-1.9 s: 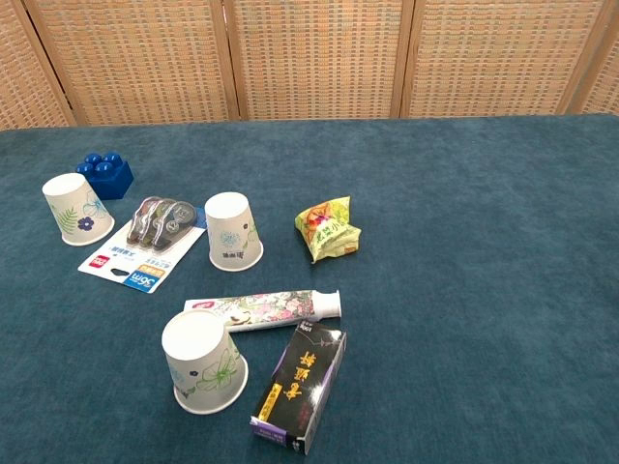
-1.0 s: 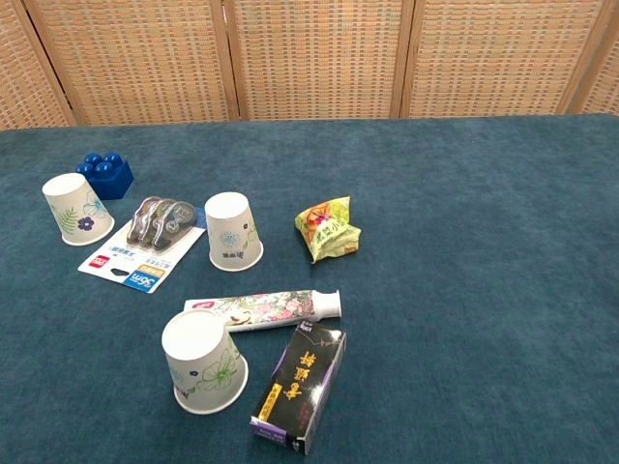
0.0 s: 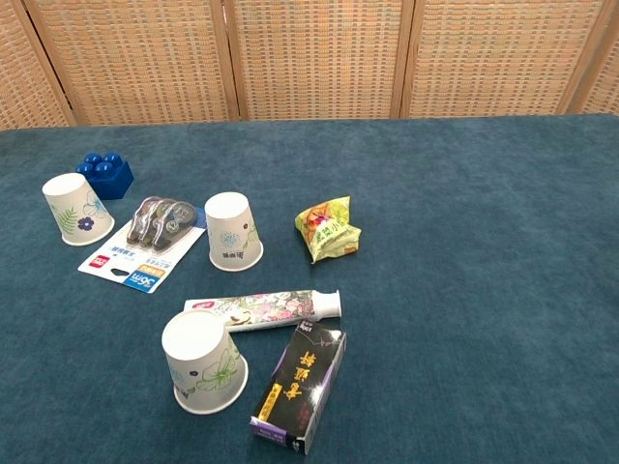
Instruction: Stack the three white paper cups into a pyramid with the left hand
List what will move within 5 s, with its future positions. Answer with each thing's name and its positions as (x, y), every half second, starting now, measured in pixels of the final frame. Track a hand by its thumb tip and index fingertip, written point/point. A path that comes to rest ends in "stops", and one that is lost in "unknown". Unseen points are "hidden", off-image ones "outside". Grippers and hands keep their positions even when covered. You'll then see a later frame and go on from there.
white paper cup with flower print: (77, 209) (77, 209) (77, 209) (77, 209) (77, 209) (76, 211) (73, 206) (65, 201) (51, 234) (42, 293) (69, 342)
left robot hand: outside outside (3, 188)/(44, 126) (10, 201)/(47, 149) (36, 208)/(65, 168) (57, 210)/(79, 175) (55, 206)/(73, 172) (40, 200)/(68, 165) (10, 235)/(59, 193) (1, 296)/(54, 248) (26, 347)/(85, 297)

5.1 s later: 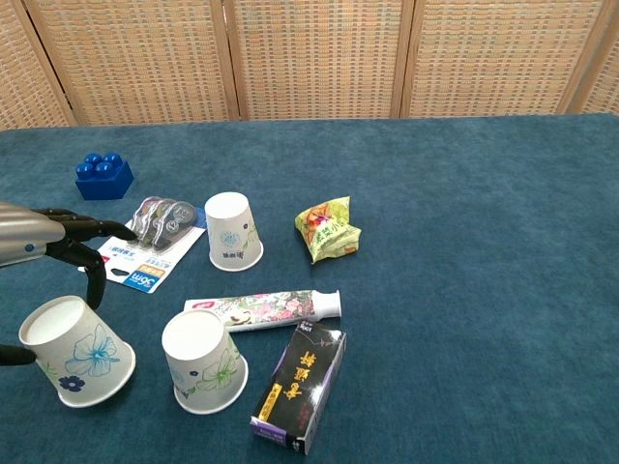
white paper cup with flower print: (76, 351) (110, 352) (125, 356) stops
white paper cup with flower print: (232, 231) (232, 231) (232, 231) (232, 231) (232, 231) (232, 231) (232, 231) (232, 231) (232, 231) (229, 221) (203, 200)
left robot hand: (33, 357)/(93, 306) (72, 359)/(124, 309) (87, 362)/(144, 307) (76, 341)/(159, 252) (84, 243)/(164, 147) (152, 169)/(203, 100) (188, 200)/(227, 143) (205, 225)/(234, 180) (215, 237)/(239, 194) (213, 226)/(235, 183) (179, 206)/(213, 158)

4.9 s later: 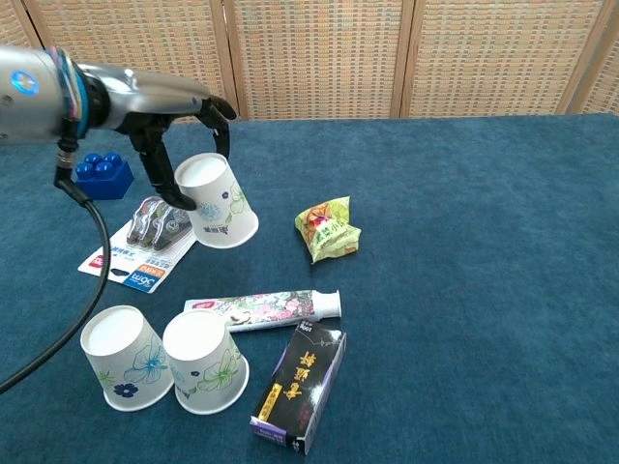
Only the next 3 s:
white paper cup with flower print: (215, 201) (156, 198) (131, 264) (139, 291) (148, 296) stops
left robot hand: (194, 207)/(222, 159) (118, 205)/(173, 157) (88, 271)/(153, 223) (98, 298)/(160, 250) (104, 295)/(189, 226) (93, 250)/(195, 146) (56, 133)/(149, 41)

